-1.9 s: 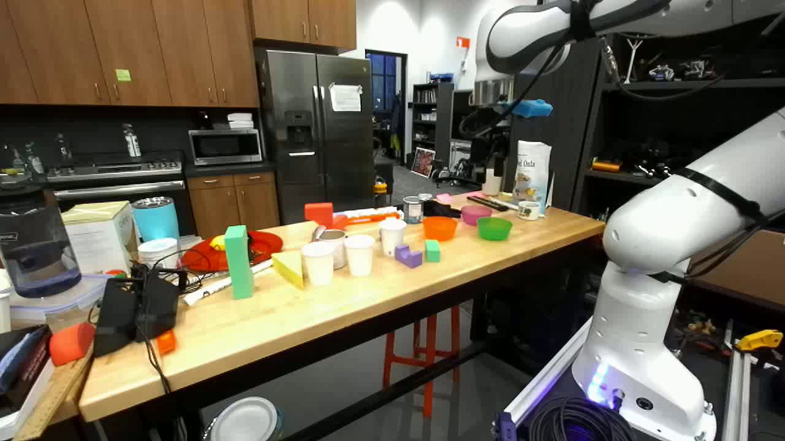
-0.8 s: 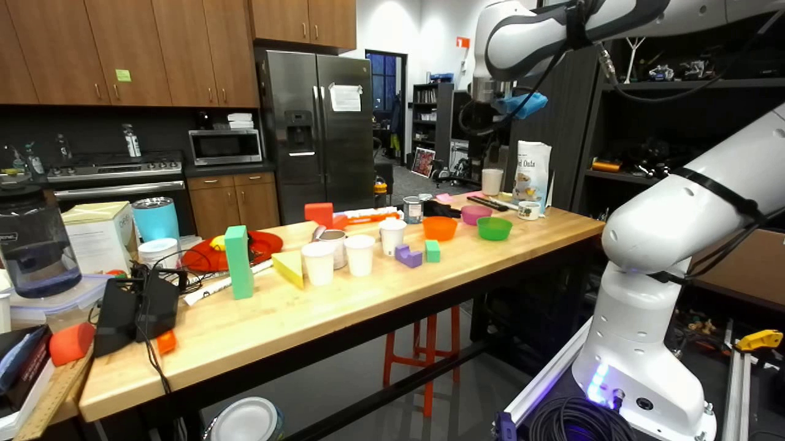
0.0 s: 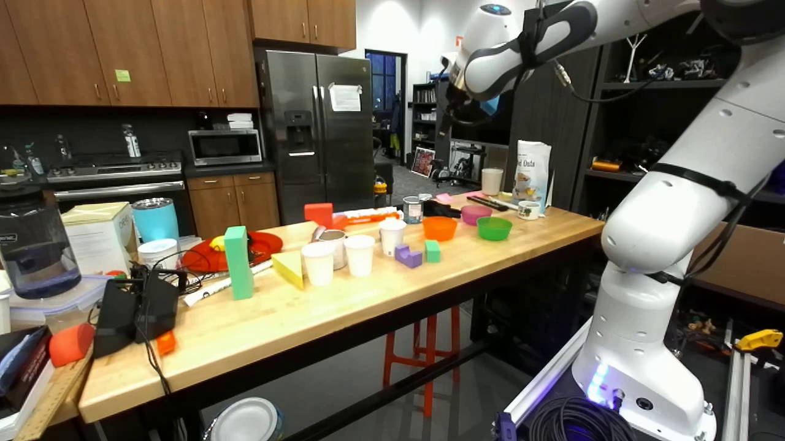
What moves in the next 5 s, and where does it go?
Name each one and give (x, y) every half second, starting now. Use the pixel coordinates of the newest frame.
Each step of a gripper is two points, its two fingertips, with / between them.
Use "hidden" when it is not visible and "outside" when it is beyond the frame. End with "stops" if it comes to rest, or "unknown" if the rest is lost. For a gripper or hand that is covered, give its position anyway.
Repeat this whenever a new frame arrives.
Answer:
gripper: (445, 122)/(439, 139) (410, 132)/(405, 147) (402, 153)/(398, 165) (402, 167)/(400, 177) (390, 169)/(391, 179) (389, 171)/(390, 181) (371, 190)/(374, 197) (367, 211)/(369, 215) (372, 217)/(372, 221) (391, 224)/(387, 227) (400, 221)/(394, 225)

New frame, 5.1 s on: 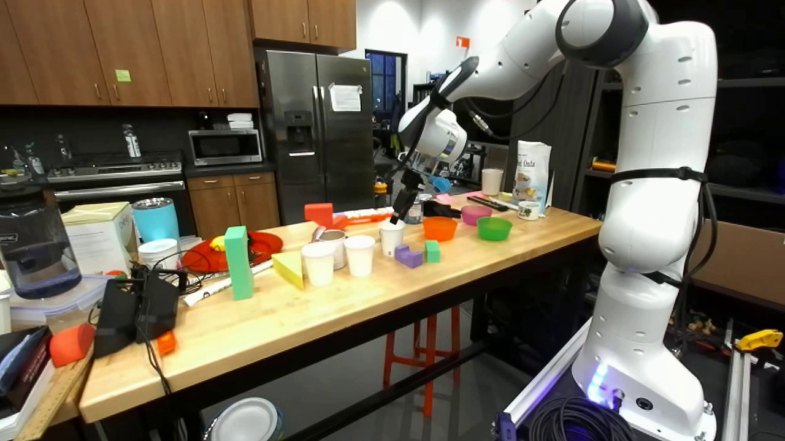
white paper cup: (392, 238) (392, 238) (390, 239) (385, 236) (383, 223) (375, 207) (367, 191) (359, 177) (354, 188) (352, 199) (358, 212)
gripper: (400, 220)/(393, 224) (393, 220)/(385, 224) (390, 232)/(382, 235) (388, 232)/(385, 233) (384, 218)/(383, 218) (379, 190)/(378, 191) (365, 171)/(365, 171) (356, 171)/(356, 171) (348, 178)/(348, 178) (350, 196)/(350, 196) (356, 209)/(356, 209)

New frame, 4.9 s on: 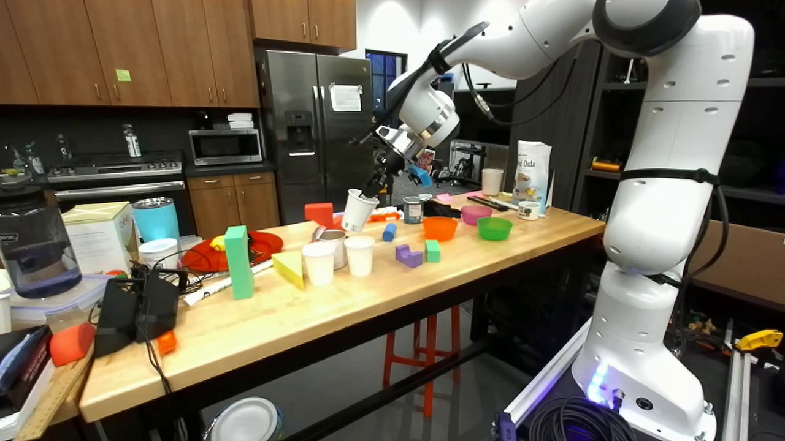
white paper cup: (358, 211) (358, 217) (362, 222) (366, 224) (370, 226) (370, 227) (364, 248) stops
gripper: (355, 207)/(355, 207) (357, 213)/(357, 213) (360, 218)/(360, 218) (367, 223)/(367, 223) (370, 224)/(369, 224) (370, 224)/(369, 224) (371, 225)/(368, 227) (374, 223)/(369, 225) (372, 229)/(367, 232) (370, 236)/(365, 237) (369, 241)/(364, 241)

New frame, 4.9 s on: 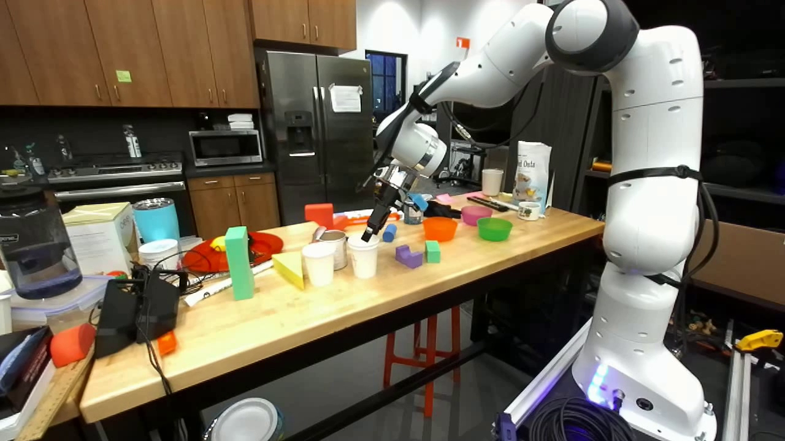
white paper cup: (363, 251) (363, 248) (364, 244) (364, 240) (366, 216) (365, 195) (358, 184) (354, 180) (351, 180) (345, 181) (336, 190)
white paper cup: (363, 257) (363, 253) (364, 250) (364, 245) (366, 221) (365, 200) (357, 189) (352, 185) (350, 185) (344, 186) (335, 195)
gripper: (369, 240)/(364, 241) (367, 241)/(362, 242) (364, 241)/(363, 241) (364, 232)/(364, 233) (366, 207)/(366, 207) (361, 185)/(361, 185) (351, 173)/(352, 173) (345, 170)/(346, 171) (343, 170)/(344, 170) (340, 172)/(341, 172) (321, 175)/(323, 175)

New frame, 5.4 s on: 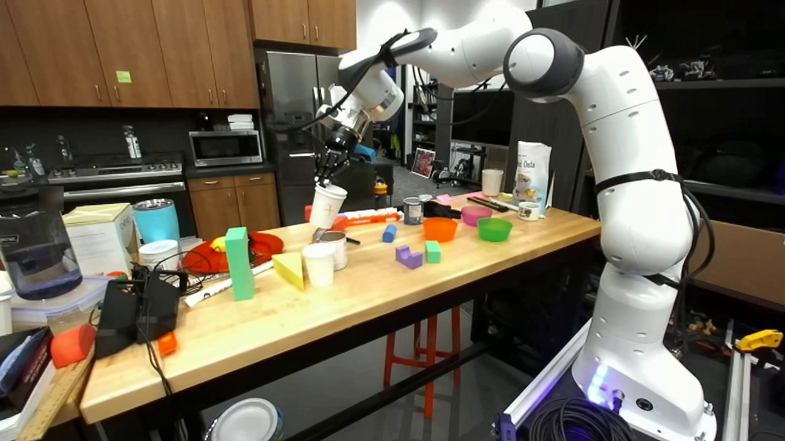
white paper cup: (328, 203) (328, 217) (324, 212) (320, 205) (321, 212) (323, 217) (324, 220) (328, 224) (333, 224) (335, 221) (336, 218)
white paper cup: (326, 208) (327, 221) (323, 216) (319, 209) (320, 217) (322, 222) (322, 225) (326, 228) (333, 228) stops
white paper cup: (319, 263) (319, 263) (319, 263) (319, 263) (319, 263) (319, 263) (319, 263) (320, 262) (327, 261) (332, 259) (337, 256)
gripper: (317, 192)/(319, 192) (318, 207)/(320, 207) (314, 200)/(315, 201) (310, 193)/(311, 194) (310, 201)/(312, 202) (312, 211)/(314, 211) (311, 210)/(313, 210) (315, 214)/(316, 214) (319, 214)/(321, 214) (325, 214)/(327, 214) (325, 209)/(326, 209)

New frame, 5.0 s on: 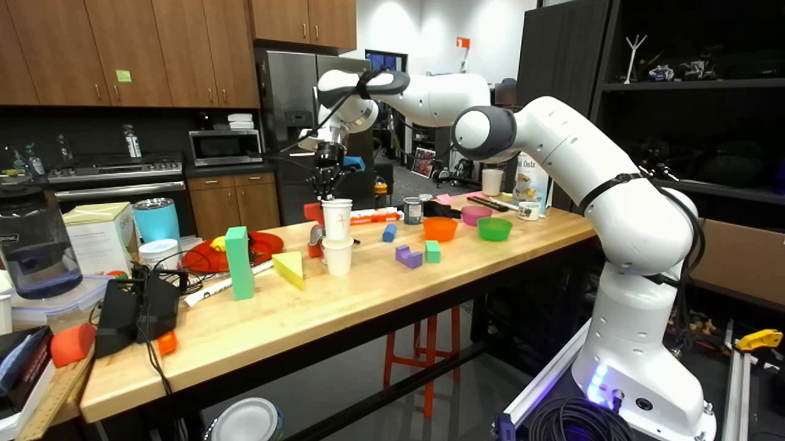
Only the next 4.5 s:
white paper cup: (336, 218) (337, 224) (335, 240) (334, 247) stops
white paper cup: (336, 223) (337, 228) (335, 244) (334, 251) stops
gripper: (325, 209)/(326, 209) (325, 210)/(326, 210) (318, 211)/(334, 209) (311, 207)/(339, 204) (307, 196)/(333, 196) (313, 185)/(335, 185) (321, 195)/(338, 190) (324, 194)/(337, 191) (322, 194)/(336, 195) (316, 196)/(332, 198)

